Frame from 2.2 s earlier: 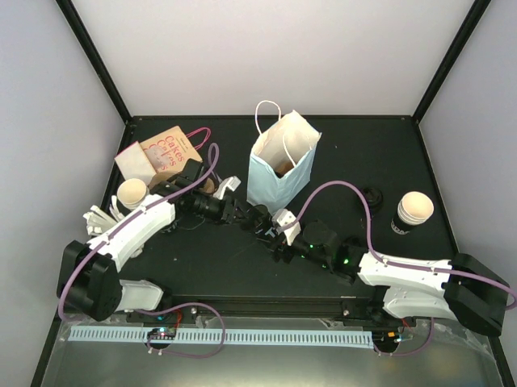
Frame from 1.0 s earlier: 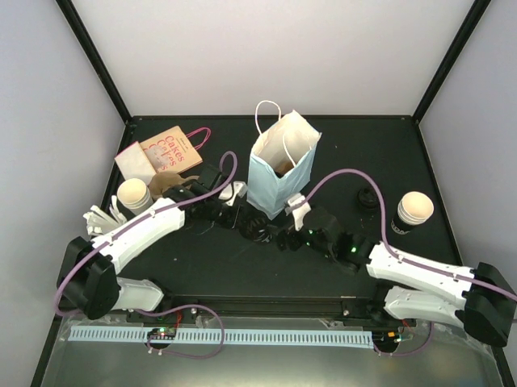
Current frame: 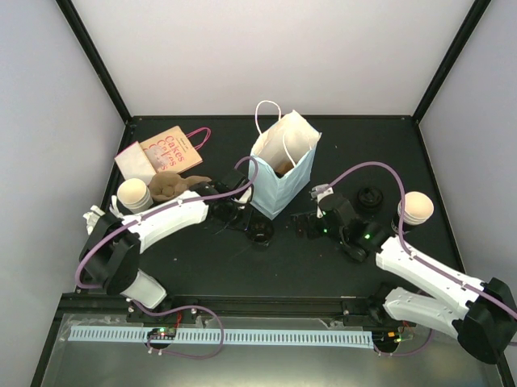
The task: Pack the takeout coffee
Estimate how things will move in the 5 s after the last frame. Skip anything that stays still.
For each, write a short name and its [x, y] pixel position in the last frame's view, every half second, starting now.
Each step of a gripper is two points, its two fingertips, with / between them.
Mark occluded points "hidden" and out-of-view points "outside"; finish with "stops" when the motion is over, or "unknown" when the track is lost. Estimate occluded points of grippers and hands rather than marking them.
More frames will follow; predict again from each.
left gripper: [266, 222]/[251, 236] [262, 214]/[254, 229] [253, 203]/[249, 219] [240, 201]/[235, 216] [235, 193]/[225, 213] [233, 194]/[221, 215] [233, 195]/[220, 218] stops
right gripper: [290, 228]/[292, 215] [295, 225]/[294, 212] [299, 223]/[297, 209] [304, 220]/[303, 205] [312, 208]/[311, 192] [328, 203]/[333, 191] [335, 219]/[352, 221] [340, 232]/[367, 243] [340, 237]/[375, 252] stops

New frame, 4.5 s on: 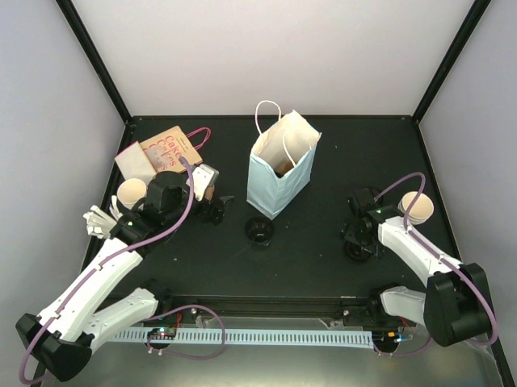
black cup lid: [356, 248] [356, 248] [356, 248] [356, 248] [353, 246] [332, 237] [311, 228] [287, 224] [268, 225] [260, 227] [256, 226]
left gripper: [234, 197]/[219, 220] [234, 197]/[219, 220] [234, 197]/[219, 220] [235, 198]/[220, 220] [235, 198]/[220, 220] [236, 198]/[222, 220] [237, 198]/[223, 219] [237, 200]/[227, 217] [240, 205]/[231, 217] [243, 209]/[236, 219] [244, 211]/[238, 220]
right gripper: [342, 237]/[377, 253] [342, 239]/[377, 255] [340, 239]/[377, 256] [342, 241]/[377, 258] [339, 243]/[369, 256] [322, 242]/[337, 239] [305, 241]/[306, 221] [285, 240]/[281, 216] [270, 241]/[263, 216] [263, 243]/[255, 219] [259, 243]/[251, 219]

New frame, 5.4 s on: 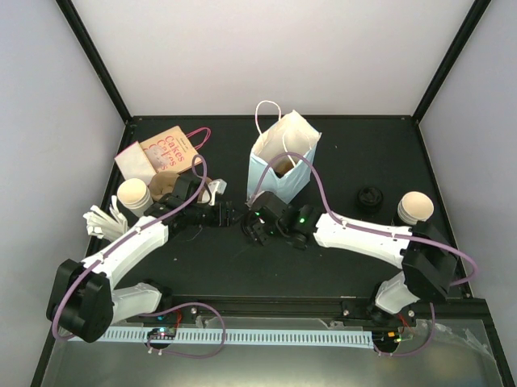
black coffee cup: [259, 231] [259, 231] [259, 231] [259, 231] hidden hidden hidden hidden hidden [269, 222] [270, 221]
black cup lid: [254, 226] [255, 226] [255, 226] [255, 226] hidden hidden hidden hidden hidden [268, 219] [270, 219]
brown pulp cup carrier: [183, 186] [183, 186] [183, 186] [183, 186] [183, 186] [185, 188] [190, 189] [198, 187] stops
left gripper: [246, 212]/[240, 222] [244, 210]/[239, 221] [237, 205]/[232, 216] [234, 204]/[230, 214] [237, 207]/[234, 217] [240, 212]/[237, 222] [242, 219]/[239, 229] [246, 227]/[242, 237] [247, 222]/[243, 231] [246, 221]/[242, 228] [248, 220]/[243, 227]
right gripper: [256, 243]/[246, 220] [256, 245]/[244, 225] [254, 246]/[242, 225] [252, 245]/[239, 225] [248, 243]/[235, 223] [248, 242]/[235, 222] [251, 242]/[237, 223] [254, 243]/[240, 224] [257, 240]/[243, 221] [259, 235]/[247, 214] [262, 231]/[251, 210]

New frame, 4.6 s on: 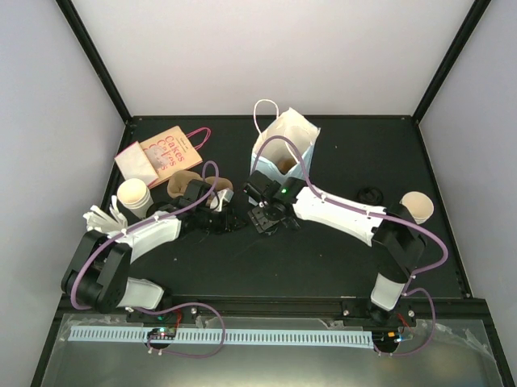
black coffee cup: [269, 222] [271, 220] [272, 219] [273, 217] [275, 215] [276, 215] [277, 214] [278, 215] [281, 217] [287, 222] [291, 229]
black cup lid: [268, 219] [271, 219] [272, 217] [273, 216] [275, 214] [276, 213] [277, 213] [278, 213] [281, 215] [287, 220] [291, 227]
left gripper: [246, 222]/[242, 228] [248, 220]/[244, 226] [251, 216]/[247, 223] [254, 208]/[252, 216] [256, 205]/[254, 213] [258, 205]/[256, 213] [257, 201]/[254, 210] [259, 187]/[252, 199] [258, 186]/[250, 198] [258, 187]/[250, 198] [257, 192]/[249, 203]
right gripper: [260, 233]/[248, 212] [263, 230]/[252, 209] [263, 228]/[253, 207] [263, 227]/[255, 206] [264, 225]/[256, 204] [265, 225]/[257, 204] [267, 226]/[258, 205] [268, 226]/[259, 206] [273, 231]/[263, 210] [280, 236]/[269, 215] [285, 242]/[275, 220]

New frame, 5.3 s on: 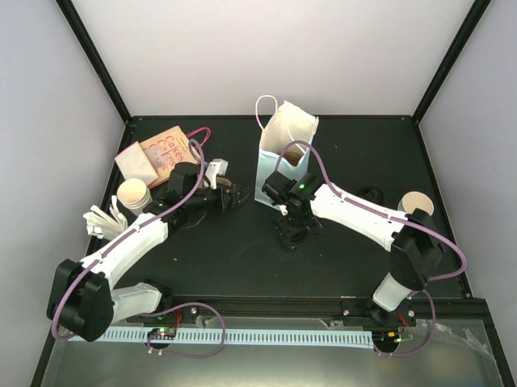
left gripper: [251, 192]/[244, 203] [253, 194]/[245, 204] [250, 194]/[243, 205] [243, 191]/[235, 206] [239, 191]/[231, 209] [250, 202]/[242, 216] [262, 212]/[254, 222] [269, 220]/[261, 229] [271, 221]/[264, 228] [273, 221]/[267, 228] [275, 220]/[270, 229]
right gripper: [286, 245]/[275, 223] [285, 244]/[274, 223] [281, 240]/[271, 218] [285, 226]/[278, 203] [291, 218]/[286, 194] [290, 233]/[284, 211] [295, 245]/[284, 222] [291, 248]/[280, 226] [289, 249]/[277, 228] stops

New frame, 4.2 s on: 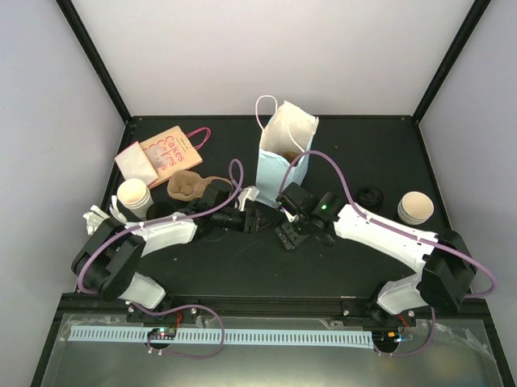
black coffee cup: [292, 234] [292, 234] [292, 234] [292, 234] [292, 234] [291, 234] [288, 236] [284, 238] stops
black cup lid: [292, 230] [292, 230] [292, 230] [292, 230] [292, 230] [291, 230] [288, 232] [283, 234] stops

